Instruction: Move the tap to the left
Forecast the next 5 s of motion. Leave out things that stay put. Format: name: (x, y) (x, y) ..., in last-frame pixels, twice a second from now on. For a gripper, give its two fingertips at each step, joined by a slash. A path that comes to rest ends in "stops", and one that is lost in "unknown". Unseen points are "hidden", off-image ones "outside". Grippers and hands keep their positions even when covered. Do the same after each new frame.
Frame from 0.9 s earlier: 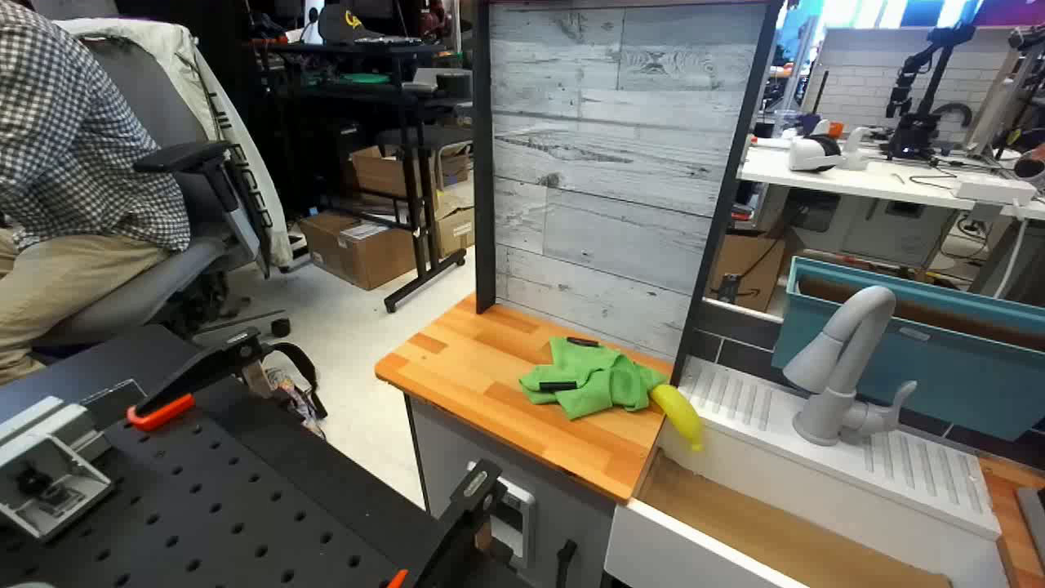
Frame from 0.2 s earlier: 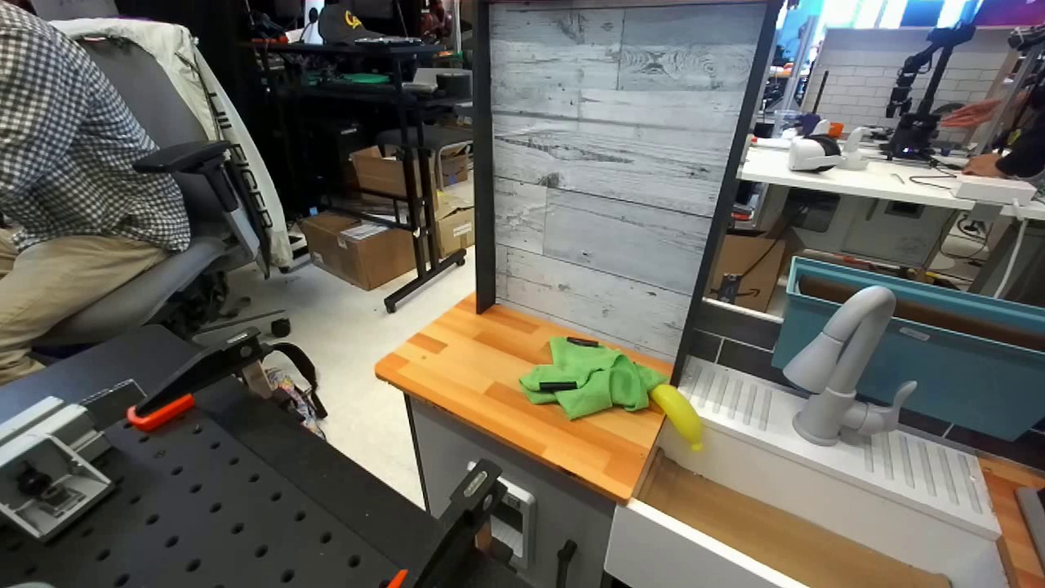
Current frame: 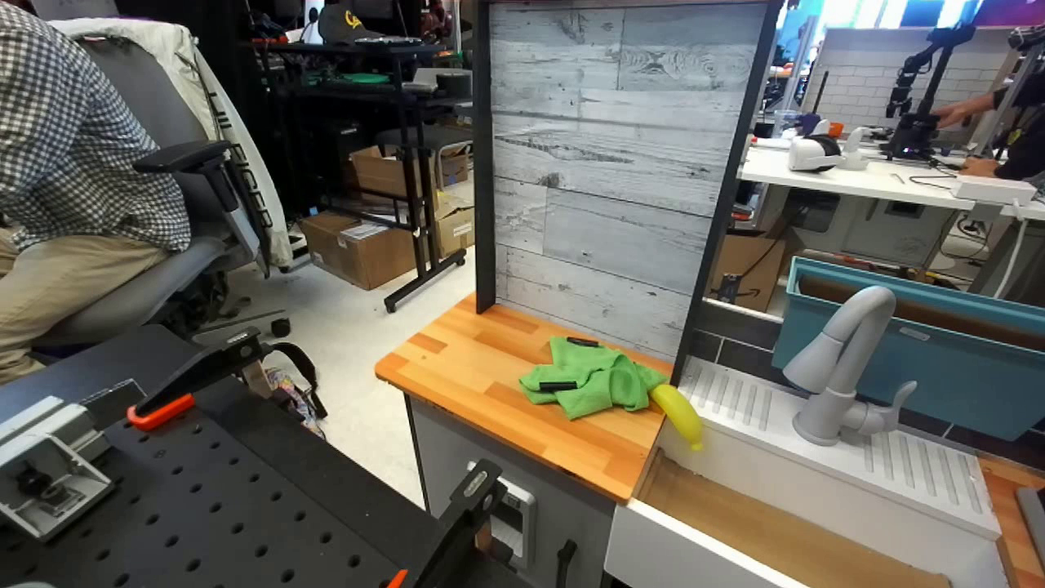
gripper: outside outside (967, 157)/(811, 141) (950, 277)/(825, 236) (929, 339)/(820, 291) (896, 361)/(827, 327) (848, 340)/(825, 328) (835, 332)/(814, 320) (818, 321)/(801, 309) (813, 316)/(798, 305) (810, 315)/(778, 292)

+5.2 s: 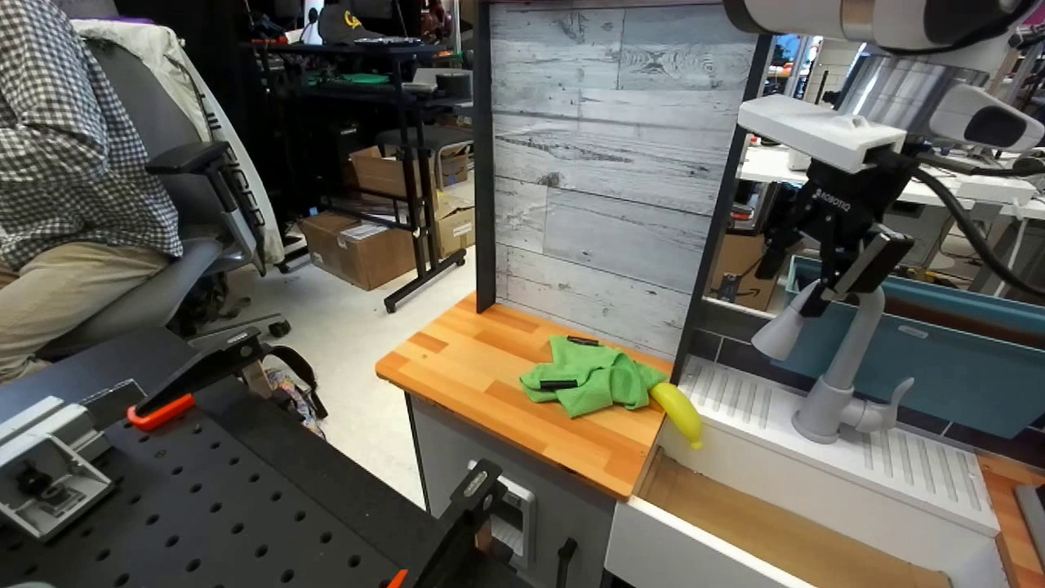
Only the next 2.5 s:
gripper: (807, 315)/(764, 282) (801, 314)/(748, 270) (805, 316)/(750, 271) (841, 318)/(776, 271) (914, 317)/(830, 267) (976, 312)/(872, 260)

